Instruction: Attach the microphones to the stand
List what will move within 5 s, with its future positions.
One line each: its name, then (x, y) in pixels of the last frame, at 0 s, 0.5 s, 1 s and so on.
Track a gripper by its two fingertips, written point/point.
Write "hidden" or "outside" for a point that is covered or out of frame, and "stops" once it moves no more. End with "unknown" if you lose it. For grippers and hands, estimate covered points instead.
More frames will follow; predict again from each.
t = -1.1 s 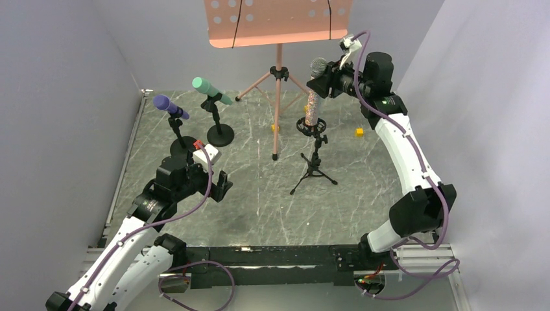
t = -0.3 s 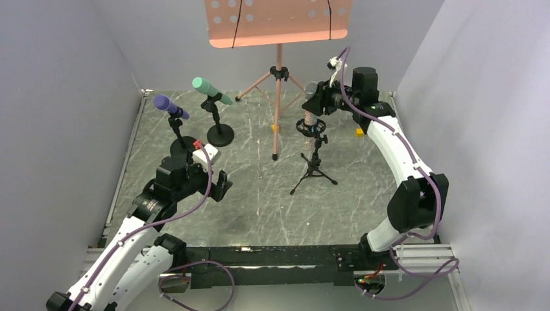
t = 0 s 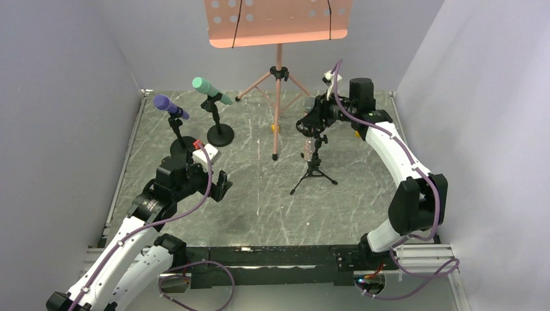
glittery microphone with silver head: (309, 129) (310, 131) (316, 130) (317, 130) (317, 130) (317, 130) (317, 130) (318, 128) (321, 123) (328, 106) (335, 93)
black tripod microphone stand with shock mount: (314, 157) (315, 159) (317, 160) (318, 160) (318, 160) (318, 160) (318, 160) (320, 158) (323, 153) (326, 136) (330, 123)
robot's left gripper: (211, 167)/(231, 182) (211, 167)/(231, 182) (211, 167)/(231, 182) (210, 164)/(230, 179) (211, 166)/(232, 179) (198, 164)/(222, 177) stops
robot's right gripper: (303, 121)/(309, 117) (301, 125)/(311, 117) (308, 129)/(321, 118) (321, 126)/(336, 115) (332, 185)/(341, 163) (329, 180)/(337, 160) (315, 164)/(327, 148) (320, 153)/(323, 150) (320, 151)/(322, 149) (324, 133)/(326, 131) (329, 117)/(331, 115)

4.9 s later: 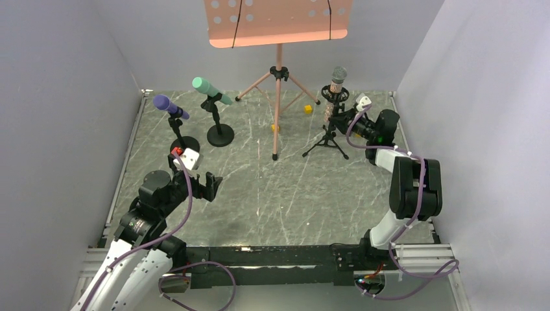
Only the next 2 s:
robot's left gripper: (198, 164)/(221, 177) (198, 164)/(222, 177) (198, 164)/(221, 177) (187, 159)/(213, 169) (186, 163)/(212, 174)
robot's right gripper: (329, 117)/(331, 115) (329, 118)/(335, 110) (344, 130)/(358, 116) (371, 140)/(397, 138) (379, 144)/(402, 152)

